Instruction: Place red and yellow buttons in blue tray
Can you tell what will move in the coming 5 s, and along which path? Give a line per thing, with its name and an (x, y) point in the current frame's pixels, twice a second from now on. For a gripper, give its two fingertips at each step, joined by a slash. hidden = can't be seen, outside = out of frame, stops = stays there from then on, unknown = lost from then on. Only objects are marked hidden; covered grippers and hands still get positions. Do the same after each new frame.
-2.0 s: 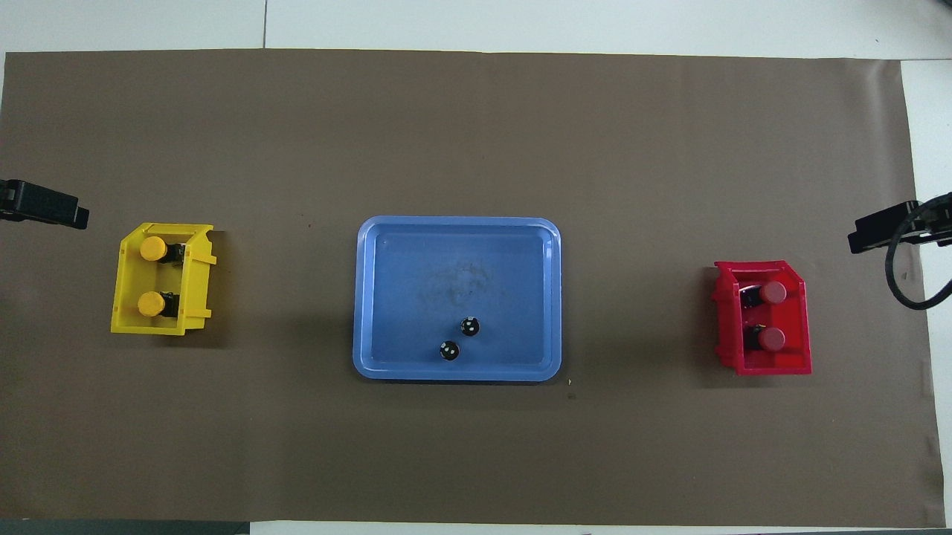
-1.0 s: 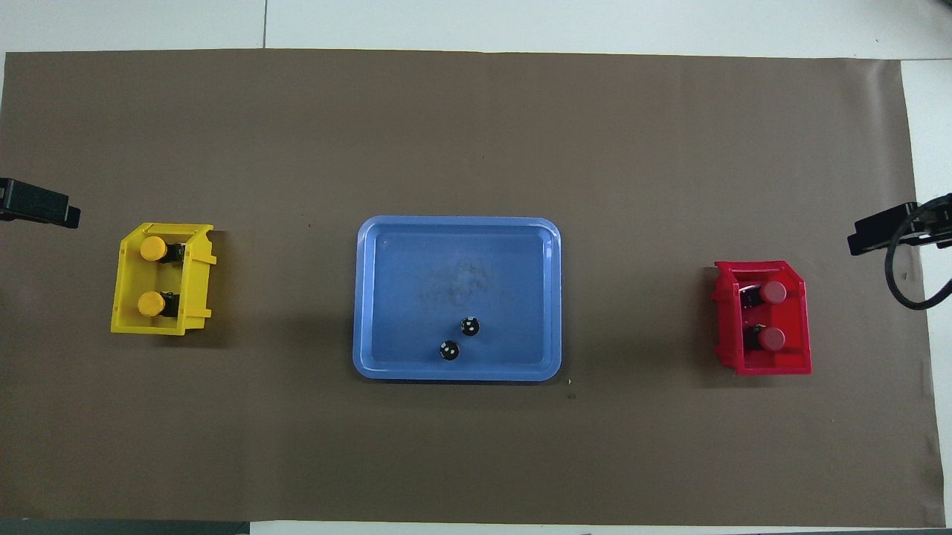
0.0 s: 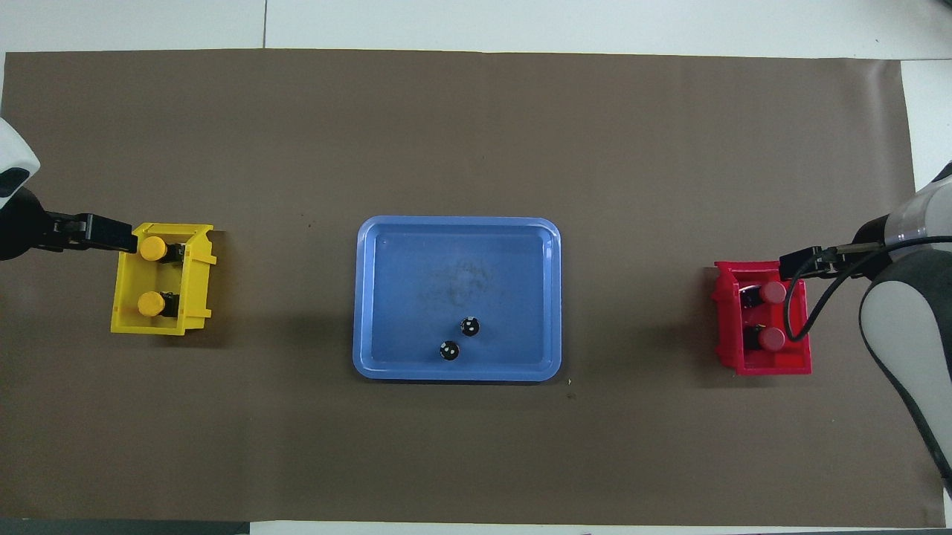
yellow button: (161, 250) (161, 250) (161, 250) (161, 250) (161, 250) (158, 247) (135, 227) (251, 234) (323, 247) (347, 250) (352, 247)
red button: (765, 294) (765, 294) (765, 294) (765, 294) (765, 294) (763, 289) (747, 242) hidden hidden hidden hidden
robot's left gripper: (127, 243)/(56, 242) (143, 250)/(87, 251) (153, 231)/(105, 233) (161, 232)/(116, 235) (169, 243)/(126, 245) (166, 246)/(140, 248) (135, 221)/(108, 222) (257, 221)/(229, 224) (339, 240)/(312, 243) (358, 244)/(332, 246) (359, 242)/(333, 245)
robot's right gripper: (853, 268)/(787, 272) (807, 275)/(757, 277) (801, 285)/(758, 286) (789, 291)/(753, 292) (782, 294)/(748, 296) (778, 293)/(754, 294) (775, 244)/(747, 247) (555, 228)/(528, 226) (491, 250)/(466, 248) (486, 263)/(462, 262) (498, 263)/(457, 261)

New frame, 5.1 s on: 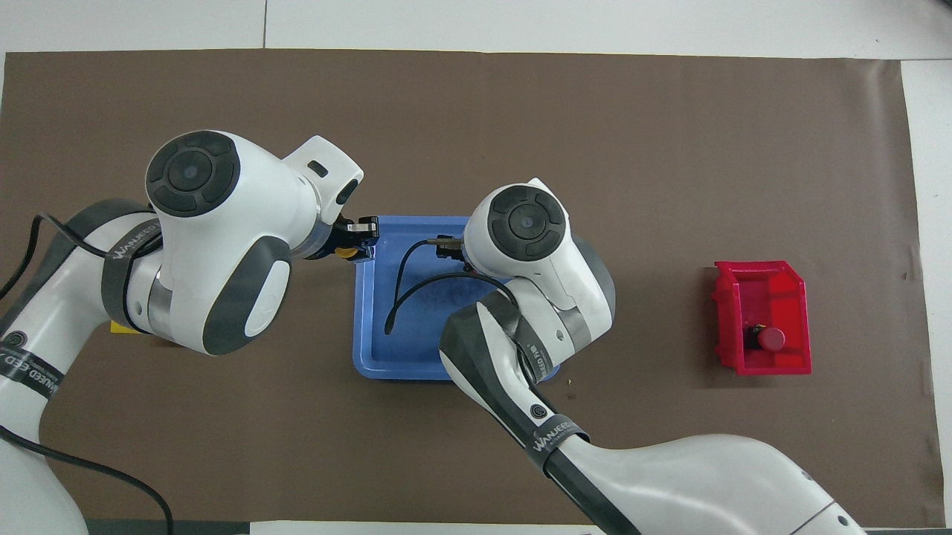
yellow button: (353, 247) (408, 258) (436, 268) (431, 270) stops
red button: (765, 339) (765, 339) (765, 339) (765, 339) (765, 339) (765, 339) (765, 339) (765, 332) (715, 282) (599, 248) (531, 261)
robot's left gripper: (360, 241)/(334, 244) (413, 250)/(389, 253) (440, 260)/(416, 262) (436, 261)/(411, 263) (443, 256)/(397, 259) (370, 240)/(309, 243) (292, 232)/(231, 232) (183, 228)/(125, 227) (168, 257)/(113, 258) (172, 286)/(121, 286) (151, 291)/(105, 291)
robot's right gripper: (502, 257)/(458, 254) (680, 222)/(627, 219) (828, 304)/(779, 307) (808, 324)/(764, 327) (796, 326)/(758, 329) (789, 330)/(755, 333) (785, 335)/(752, 339) (779, 336)/(756, 339) (764, 270)/(737, 275) (587, 245)/(559, 247) (553, 253)/(527, 255)

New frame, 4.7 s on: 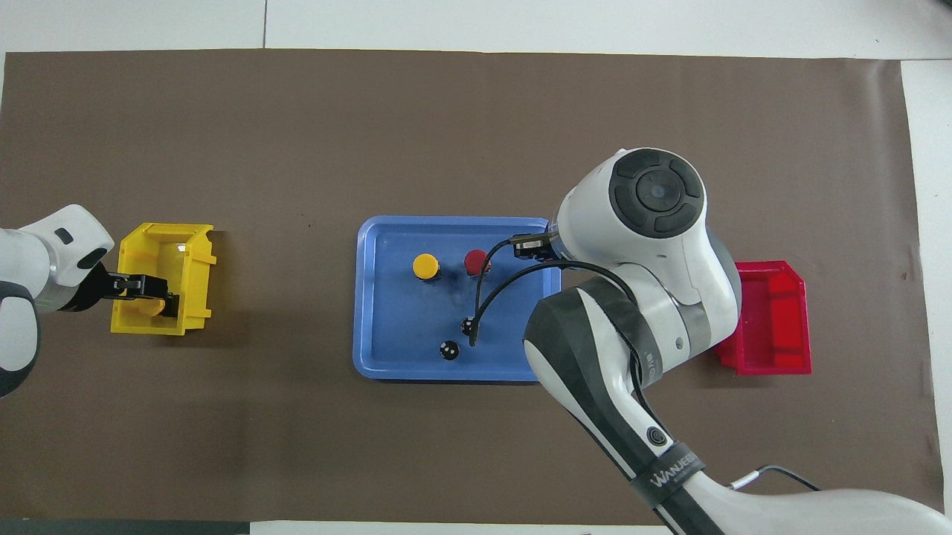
yellow button: (158, 305) (158, 305) (158, 305) (158, 305) (164, 303) (228, 286) (303, 274) (376, 276) (383, 275) (383, 269) (382, 265)
red button: (538, 254) (525, 268) (527, 276) stops
robot's left gripper: (160, 290)/(109, 291) (158, 292)/(113, 292) (167, 296)/(126, 295) (166, 298)/(128, 298) (159, 299)/(134, 299) (135, 268)/(106, 269) (331, 270)/(304, 271) (389, 268)/(363, 268) (391, 265)/(367, 265) (390, 259)/(366, 260) (397, 257)/(356, 258)
robot's right gripper: (565, 250)/(539, 252) (540, 262)/(516, 264) (542, 275)/(517, 277) (557, 263)/(510, 266) (726, 206)/(654, 203) (942, 227)/(854, 224) outside/(895, 263) outside/(901, 273) outside/(903, 257) stops

